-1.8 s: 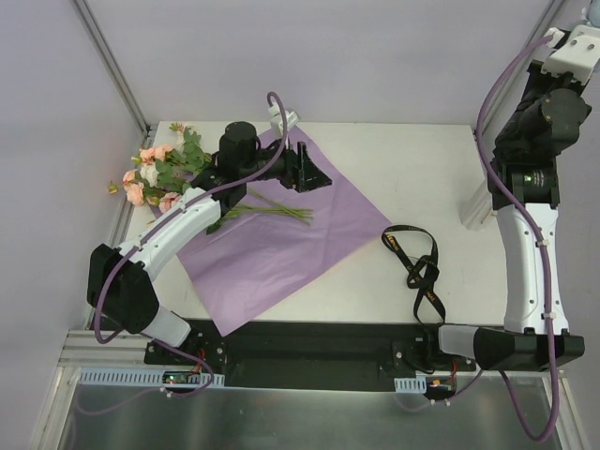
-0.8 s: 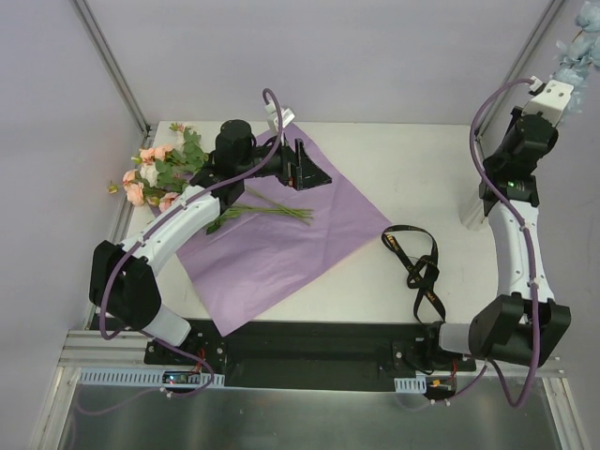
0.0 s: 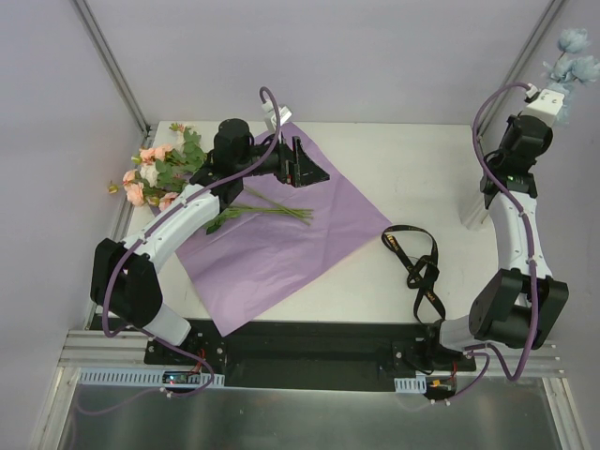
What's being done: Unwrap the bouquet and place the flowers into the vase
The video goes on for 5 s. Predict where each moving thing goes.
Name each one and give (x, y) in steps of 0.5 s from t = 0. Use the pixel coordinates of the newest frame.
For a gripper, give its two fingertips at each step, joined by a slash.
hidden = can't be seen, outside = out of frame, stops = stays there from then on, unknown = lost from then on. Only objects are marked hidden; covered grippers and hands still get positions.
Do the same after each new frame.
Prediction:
blue flower stem: (544, 114) (541, 128) (547, 130) stops
cream rose stem: (231, 171) (231, 171) (231, 171) (231, 171) (231, 171) (231, 171) (231, 171) (231, 171) (231, 163) (241, 150) (311, 127)
robot's left gripper: (315, 167)/(329, 175) (313, 167)/(328, 174) (305, 162)/(320, 167) (259, 157)/(276, 149) (231, 180)/(241, 165) (233, 185)/(242, 171) (233, 183)/(241, 170) (230, 177)/(237, 166) (237, 176)/(239, 173) (238, 151)/(239, 150) (309, 153)/(311, 153)
robot's right gripper: (529, 135)/(533, 137) (516, 140)/(543, 150) (531, 148)/(566, 169) (424, 169)/(458, 172) (398, 205)/(429, 203) (413, 210)/(445, 210) (416, 217)/(449, 216) (420, 218)/(454, 215) (417, 217)/(452, 213) (409, 218)/(442, 213) (369, 206)/(396, 199)

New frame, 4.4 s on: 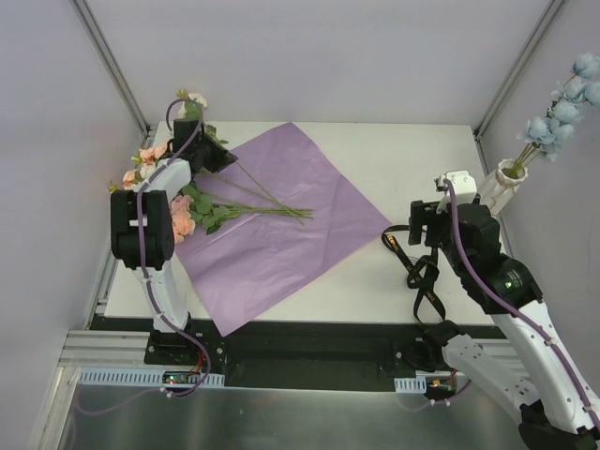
cream rose stem: (232, 154) (304, 122) (360, 168) (365, 171) (369, 174) (406, 161) hidden hidden (564, 71) (559, 75) (548, 81)
robot's left gripper: (236, 158)/(237, 156) (304, 147)/(305, 147) (342, 201)/(344, 202) (349, 208)/(350, 210) (350, 211)/(351, 213) (342, 203)/(354, 219) (331, 190)/(349, 211) (331, 191)/(350, 211) (331, 194)/(349, 214) (333, 201)/(351, 220) (333, 202)/(352, 223)
robot's right gripper: (411, 218)/(445, 213) (373, 208)/(401, 200) (354, 198)/(368, 196) (357, 193)/(365, 194) (348, 194)/(357, 194) (365, 192)/(365, 192) (540, 126)/(541, 127) (586, 71)/(587, 71) (567, 76)/(568, 76) (563, 86)/(563, 86) (535, 103)/(535, 103)

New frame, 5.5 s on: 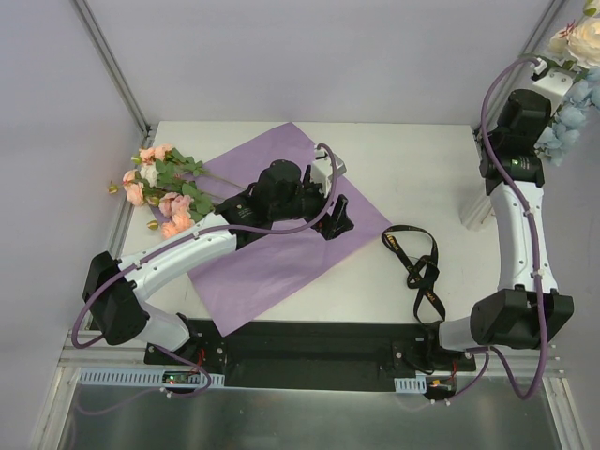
cream rose stem: (543, 96) (537, 110) (531, 111) (516, 108) (521, 103) stops
long peach rose stem: (217, 179) (217, 179) (217, 179) (217, 179) (217, 179) (217, 179) (217, 179) (216, 177) (216, 160) (247, 131) (285, 134)
robot's left gripper: (335, 202)/(354, 225) (335, 203)/(354, 225) (335, 202)/(354, 225) (318, 188)/(340, 204) (249, 176)/(265, 167) (233, 200)/(243, 186) (240, 191)/(246, 181) (242, 188)/(243, 185) (239, 172)/(239, 170) (276, 171)/(277, 170) (308, 184)/(309, 184)
robot's right gripper: (532, 123)/(533, 124) (520, 130)/(525, 132) (497, 137)/(533, 151) (480, 163)/(520, 180) (384, 195)/(420, 196) (363, 208)/(398, 206) (363, 215)/(397, 212) (368, 214)/(404, 212) (369, 214)/(405, 212) (354, 210)/(389, 206) (334, 178)/(365, 173)

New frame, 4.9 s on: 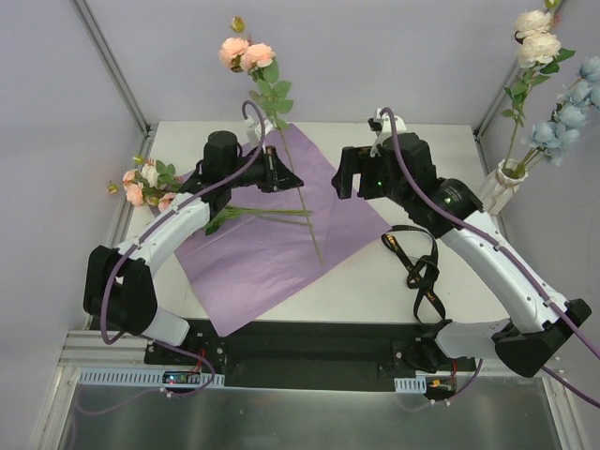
long peach rose stem: (278, 131) (320, 147) (336, 156) (345, 159) (551, 137) (567, 113) (576, 90) (579, 85) (574, 89) (567, 97) (559, 108)
robot's left gripper: (303, 181)/(304, 181) (334, 212)/(335, 213) (340, 223)/(340, 224) (338, 222)/(343, 229) (309, 191)/(322, 199) (304, 182)/(318, 192) (305, 183)/(318, 193) (305, 185)/(319, 193) stops
robot's right gripper: (335, 180)/(367, 176) (327, 180)/(347, 174) (331, 181)/(343, 177) (343, 181)/(344, 181) (532, 142)/(533, 142) (597, 79)/(597, 80) (598, 73)/outside outside (589, 79)/(590, 80) (571, 106)/(572, 106) (547, 121)/(552, 124)

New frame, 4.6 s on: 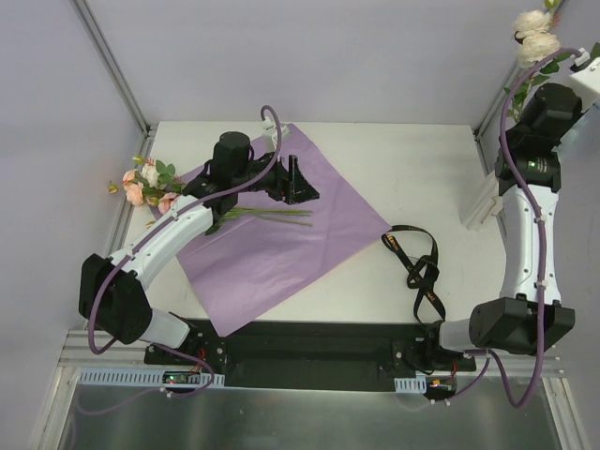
long peach rose stem: (565, 99) (557, 110) (553, 114) stops
robot's left gripper: (305, 186)/(319, 194) (305, 188)/(319, 194) (305, 188)/(319, 194) (303, 186)/(317, 192) (254, 171)/(267, 164) (237, 207)/(247, 192) (236, 210)/(240, 199) (237, 211)/(240, 200) (237, 216)/(241, 203) (236, 219)/(240, 209) (234, 221)/(239, 206)
robot's right gripper: (566, 109)/(567, 110) (543, 125)/(549, 128) (523, 128)/(553, 144) (521, 144)/(561, 169) (408, 177)/(447, 180) (345, 227)/(378, 219) (350, 232)/(384, 225) (344, 235)/(377, 227) (340, 242)/(372, 234) (334, 246)/(365, 236) (334, 246)/(365, 237)

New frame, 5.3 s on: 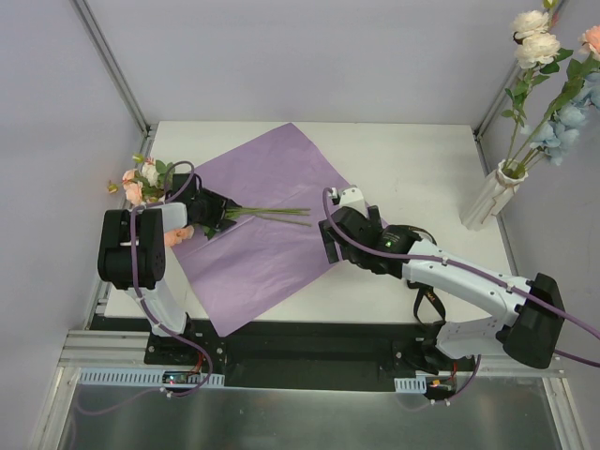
shorter peach rose stem: (225, 219) (225, 217) (224, 216) (224, 216) (224, 216) (224, 215) (223, 212) (223, 198) (239, 171) (270, 148) (310, 160)
robot's left gripper: (234, 221)/(239, 206) (236, 217)/(238, 210) (230, 212)/(231, 211) (231, 209)/(234, 189) (232, 213)/(233, 197) (236, 211)/(235, 202) (235, 208)/(235, 207) (234, 190)/(234, 188) (244, 173)/(245, 172) (288, 174)/(290, 174) (319, 192)/(320, 192)
robot's right gripper: (334, 246)/(366, 236) (334, 247)/(365, 237) (333, 246)/(364, 236) (333, 237)/(365, 226) (347, 247)/(379, 236) (354, 250)/(386, 239) (353, 254)/(384, 241) (351, 256)/(382, 242) (351, 245)/(380, 234) (355, 237)/(383, 225) (351, 216)/(376, 207)

